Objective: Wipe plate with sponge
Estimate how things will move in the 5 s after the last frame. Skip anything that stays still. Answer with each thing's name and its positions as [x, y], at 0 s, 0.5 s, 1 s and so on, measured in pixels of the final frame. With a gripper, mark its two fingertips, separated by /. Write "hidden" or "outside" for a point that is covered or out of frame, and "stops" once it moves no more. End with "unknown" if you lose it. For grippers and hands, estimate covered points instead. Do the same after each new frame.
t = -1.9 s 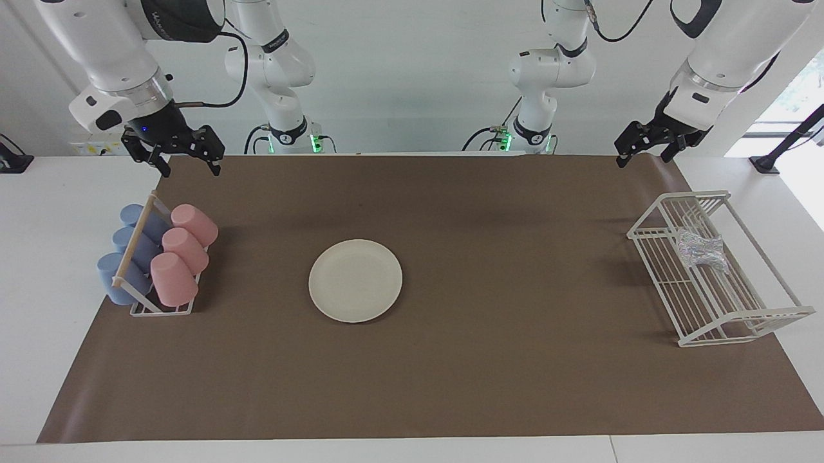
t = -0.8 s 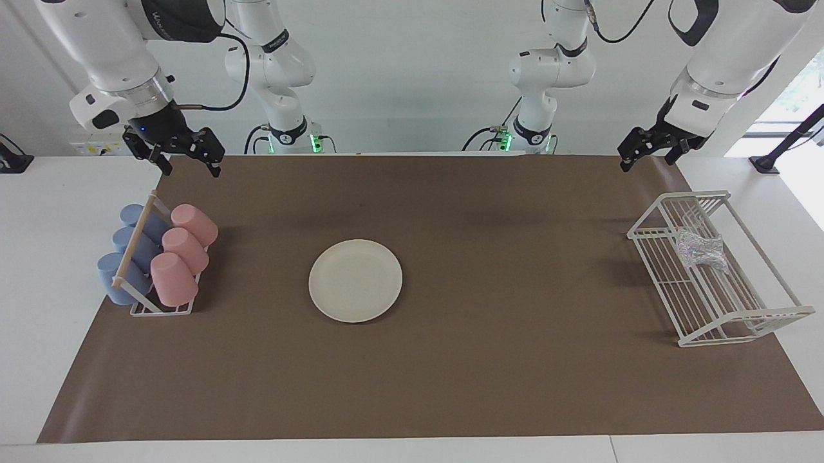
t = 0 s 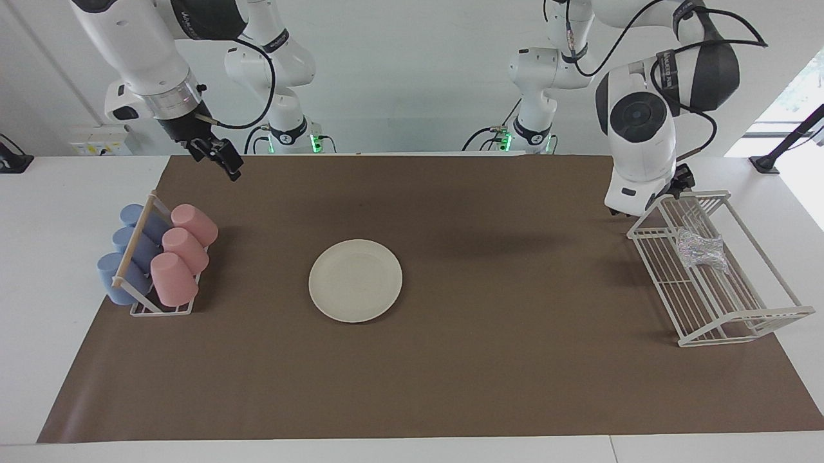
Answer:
silver mesh sponge: [700, 250] [700, 250] [700, 250] [704, 251] [707, 253] [702, 248] [649, 211] [594, 186] [540, 170] [494, 158] [463, 151]
robot's left gripper: [631, 211]/[675, 194] [654, 232]/[697, 216] [660, 246]/[700, 230] [669, 249]/[702, 237] [688, 245]/[689, 244] [694, 242]/[695, 242] [661, 198]/[663, 198] [602, 167]/[603, 167] [554, 158]/[554, 158] [510, 145]/[510, 146] [482, 144]/[482, 145]
robot's right gripper: [201, 160]/[235, 178] [242, 148]/[264, 176] [283, 138]/[293, 171] [310, 133]/[315, 165] [339, 129]/[342, 161] [341, 128]/[344, 159] [341, 128]/[344, 159] [341, 128]/[344, 159] [342, 127]/[345, 159] [354, 124]/[358, 155] [392, 125]/[391, 153]

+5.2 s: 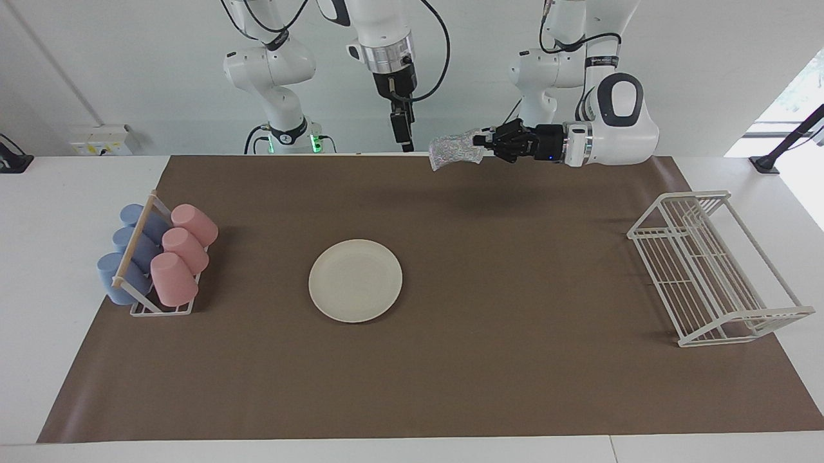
silver mesh sponge: [456, 149] [455, 144] [455, 140] [456, 139] [445, 144] [402, 199] [370, 243] [356, 258] [346, 272] [373, 268] [340, 281]
robot's left gripper: [476, 141]/[476, 142] [474, 137]/[474, 137] [475, 134]/[475, 135] [475, 132]/[475, 133] [477, 125]/[477, 137] [502, 129]/[512, 150] [534, 160]/[557, 173] [557, 178]/[587, 187] stops
robot's right gripper: [410, 124]/[409, 151] [437, 125]/[438, 150] [447, 131]/[447, 152] [451, 141]/[451, 144] [447, 143]/[447, 145] [394, 205]/[395, 208] [364, 252]/[366, 254] [342, 273]/[344, 275] [341, 276]/[342, 278] [367, 273]/[368, 275] [335, 286]/[336, 287]

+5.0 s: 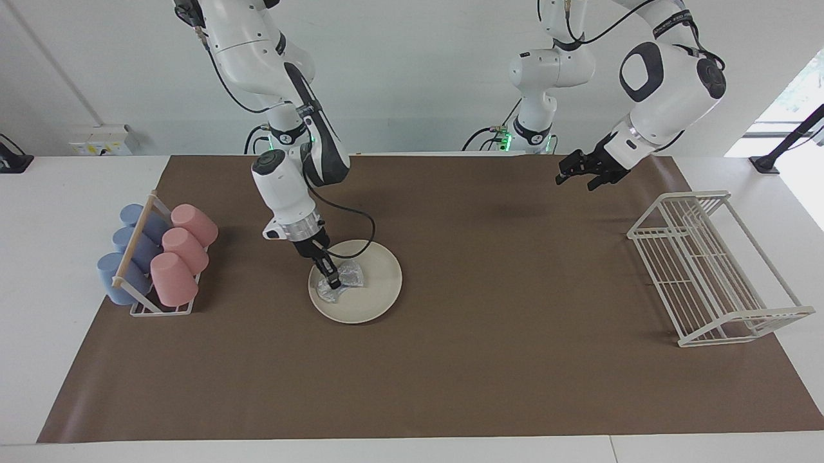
silver mesh sponge: [340, 282] [358, 274] [386, 261] [411, 237] [454, 184] [458, 162] stops
robot's left gripper: [560, 182]/[589, 187] [560, 183]/[590, 188] [559, 183]/[588, 188] [556, 184]/[586, 188] [541, 174]/[559, 181] [525, 159]/[529, 171] [492, 160]/[495, 172] [470, 153]/[475, 163] [476, 155]/[476, 156] stops
robot's right gripper: [335, 286]/[336, 287] [373, 271]/[374, 273] [381, 267]/[382, 270] [404, 241]/[405, 243] [451, 184]/[452, 186] [450, 162]/[451, 164] [452, 160]/[452, 163] [452, 160]/[452, 163] [451, 161]/[452, 164] [450, 159]/[452, 164] [395, 141]/[413, 164]

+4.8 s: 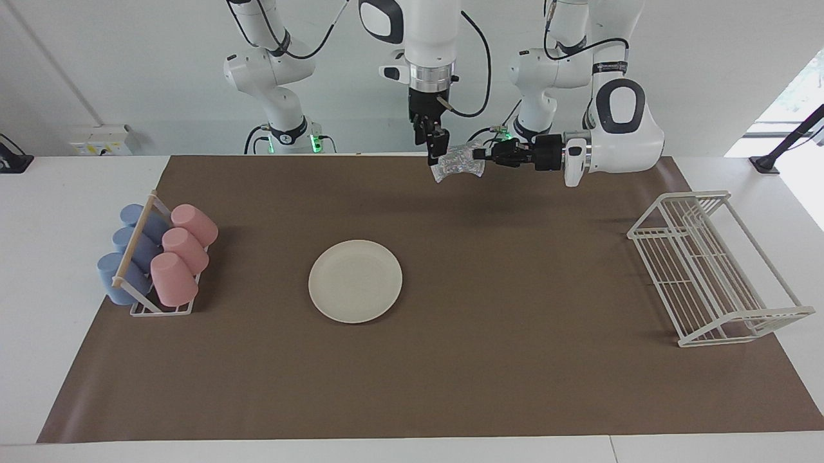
silver mesh sponge: [458, 161] [473, 165] [512, 179] [577, 188] [635, 192] [712, 196] [708, 222] [706, 240] [700, 248] stops
robot's left gripper: [477, 155]/[477, 156] [493, 159]/[494, 159] [529, 166]/[530, 167] [584, 174]/[585, 174] [635, 173]/[636, 173] [697, 182]/[699, 181] [703, 216]/[705, 215] [690, 234]/[692, 233] [681, 246]/[700, 231] [665, 251]/[699, 224] [660, 240]/[695, 211]
robot's right gripper: [423, 147]/[434, 164] [322, 147]/[354, 170] [201, 167]/[244, 179] [158, 173]/[207, 173] stops

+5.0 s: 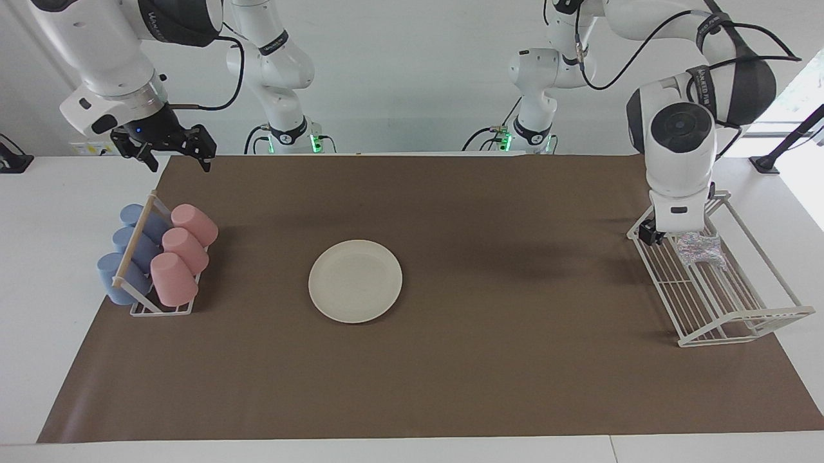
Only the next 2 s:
robot's left gripper: [660, 238]/[694, 210] [656, 197]/[691, 177] [626, 159]/[665, 153] [613, 155]/[654, 152] [615, 166]/[655, 163]

